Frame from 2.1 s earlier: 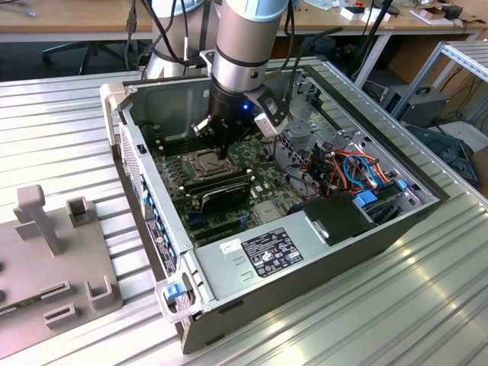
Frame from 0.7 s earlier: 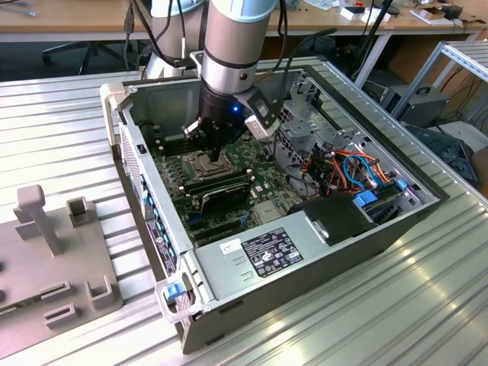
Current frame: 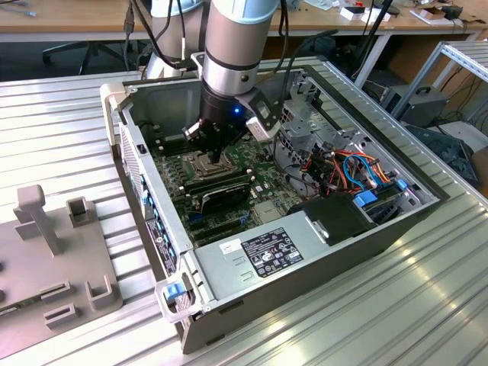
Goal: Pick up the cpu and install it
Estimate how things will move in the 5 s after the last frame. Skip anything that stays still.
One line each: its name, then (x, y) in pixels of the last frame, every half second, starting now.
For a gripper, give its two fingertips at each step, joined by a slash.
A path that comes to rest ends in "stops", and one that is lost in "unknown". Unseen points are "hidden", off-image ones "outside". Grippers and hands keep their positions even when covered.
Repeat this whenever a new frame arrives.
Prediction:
gripper: (214, 159)/(214, 159) (215, 160)/(214, 160) (215, 160)/(215, 160) (214, 160)/(213, 160) (212, 161)/(212, 161) (212, 161)/(212, 161) (212, 161)/(212, 161) (211, 161)/(210, 161) (209, 163)/(209, 163) (209, 165)/(209, 165) (208, 167)/(207, 167)

